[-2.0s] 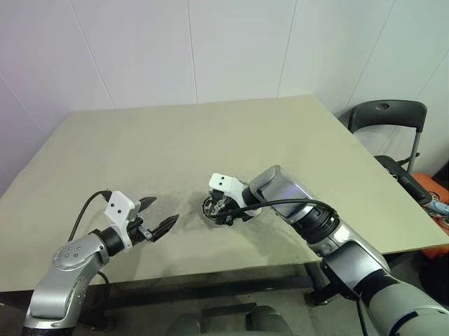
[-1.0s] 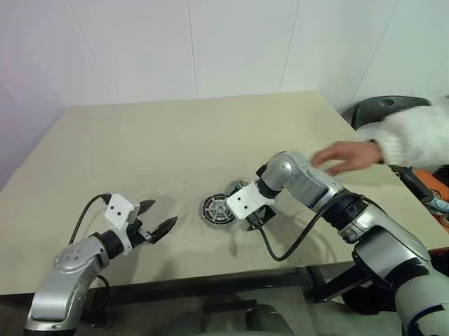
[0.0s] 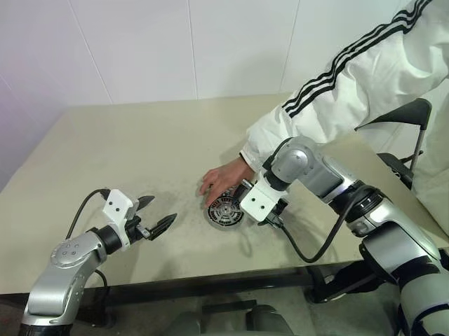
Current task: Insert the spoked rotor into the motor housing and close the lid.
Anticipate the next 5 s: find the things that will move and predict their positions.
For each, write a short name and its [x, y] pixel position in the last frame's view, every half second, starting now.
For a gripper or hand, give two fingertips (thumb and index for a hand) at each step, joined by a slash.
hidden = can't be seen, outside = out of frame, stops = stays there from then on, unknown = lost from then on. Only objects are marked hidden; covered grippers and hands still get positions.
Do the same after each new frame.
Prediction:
round grey lid: [215, 188] [220, 186] [229, 185] [239, 183] [252, 196] [257, 200] [259, 201] [255, 200] [252, 200] stops
right gripper: [235, 197]/[258, 225] [238, 198]/[262, 221] [240, 198]/[256, 215] [241, 197]/[250, 209] [231, 203]/[235, 212] [230, 200]/[228, 212] [238, 192]/[231, 208] [249, 196]/[252, 200] [252, 206]/[266, 211] [250, 210]/[265, 215] [250, 200]/[263, 212]
human hand: [206, 207]/[200, 193] [409, 198]/[391, 183] outside outside outside outside outside outside outside outside outside

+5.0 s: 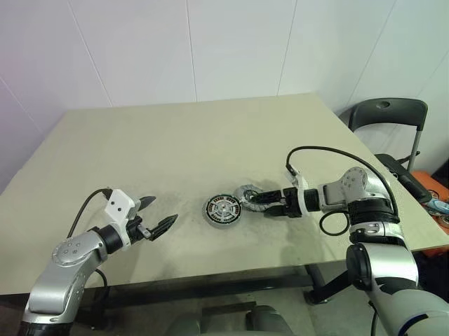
round grey lid: [250, 198] [250, 196] [243, 193] [243, 192] [241, 184] [229, 187] [216, 202] [218, 202] [218, 202] stops
right gripper: [250, 200]/[263, 212] [251, 190]/[264, 206] [246, 183]/[256, 200] [248, 181]/[255, 199] [238, 171]/[247, 191] [233, 170]/[236, 186] [230, 189]/[223, 201] [217, 186]/[212, 208] [217, 187]/[212, 208] stops

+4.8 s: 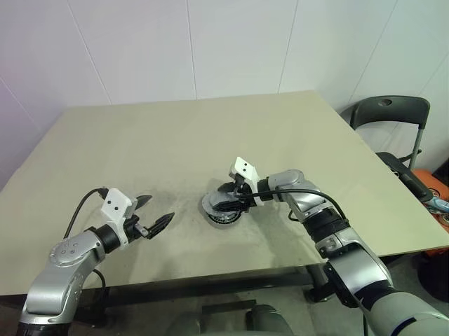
left gripper: [152, 196]/[175, 213] [152, 195]/[175, 212] [152, 195]/[175, 211] [152, 195]/[175, 211] [153, 194]/[176, 210] [158, 192]/[180, 209] [164, 191]/[186, 208] [162, 192]/[183, 209] [158, 190]/[180, 208] stops
right gripper: [217, 190]/[212, 207] [219, 191]/[216, 210] [220, 193]/[219, 213] [221, 194]/[222, 215] [221, 195]/[222, 215] [221, 195]/[220, 215] [220, 195]/[218, 214] [220, 192]/[218, 211] [219, 189]/[217, 208] [220, 191]/[219, 210] [221, 192]/[221, 212]

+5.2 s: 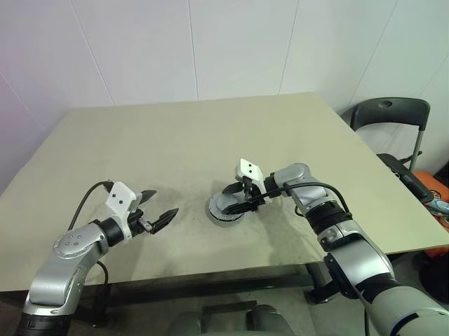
left gripper: [156, 190]/[179, 208] [156, 190]/[179, 208] [161, 188]/[182, 206] [169, 182]/[190, 200] [175, 181]/[196, 198] [197, 189]/[204, 194] [207, 200]/[210, 202] [211, 203]/[213, 206] [212, 204]/[215, 206] stops
right gripper: [222, 192]/[221, 212] [222, 192]/[222, 213] [223, 193]/[224, 214] [222, 193]/[222, 213] [221, 193]/[222, 214] [220, 193]/[221, 214] [220, 193]/[220, 214] [220, 194]/[219, 214] [226, 195]/[227, 211] [238, 197]/[241, 207] [249, 200]/[255, 202]

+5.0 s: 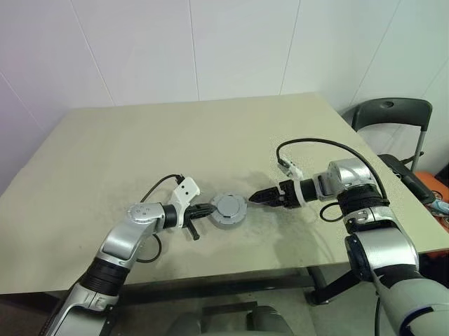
round motor housing: [228, 212] [227, 212] [225, 211] [222, 209] [221, 204] [217, 198] [213, 182] [196, 179] [195, 177] [196, 185] [178, 191]
round grey lid: [229, 208] [227, 208] [225, 208] [221, 205] [220, 200] [216, 195] [212, 179] [196, 176] [194, 174] [196, 183] [178, 189]
left gripper: [214, 206]/[217, 208] [213, 206]/[215, 208] [211, 207]/[214, 209] [207, 207]/[210, 209] [206, 200]/[208, 202] [172, 186]/[170, 190] [175, 183]/[174, 194] [191, 171]/[187, 193] [187, 171]/[184, 190] [188, 179]/[185, 196] [170, 185]/[169, 200]
right gripper: [249, 200]/[255, 202] [235, 198]/[247, 209] [229, 194]/[243, 209] [232, 200]/[239, 207] [232, 194]/[239, 202] [228, 189]/[234, 198] [225, 174]/[231, 183] [211, 169]/[217, 180] [210, 167]/[216, 178] [210, 175]/[217, 185] [214, 179]/[217, 192]

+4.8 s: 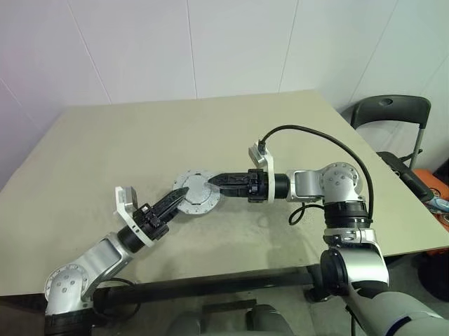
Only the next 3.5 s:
round motor housing: [197, 192] [149, 189] [115, 197] [103, 201] stops
round grey lid: [197, 192] [149, 185] [114, 192] [101, 198] stops
left gripper: [189, 187]/[186, 202] [143, 182]/[144, 196] [109, 189]/[111, 203] [96, 191]/[101, 210] [91, 197]/[116, 211] [114, 192]/[145, 196] [125, 179]/[152, 187] [119, 171]/[145, 183]
right gripper: [208, 181]/[217, 190] [222, 177]/[219, 195] [225, 182]/[222, 205] [225, 185]/[223, 210] [225, 186]/[224, 211] [238, 180]/[235, 205] [251, 175]/[245, 198] [256, 176]/[248, 198]

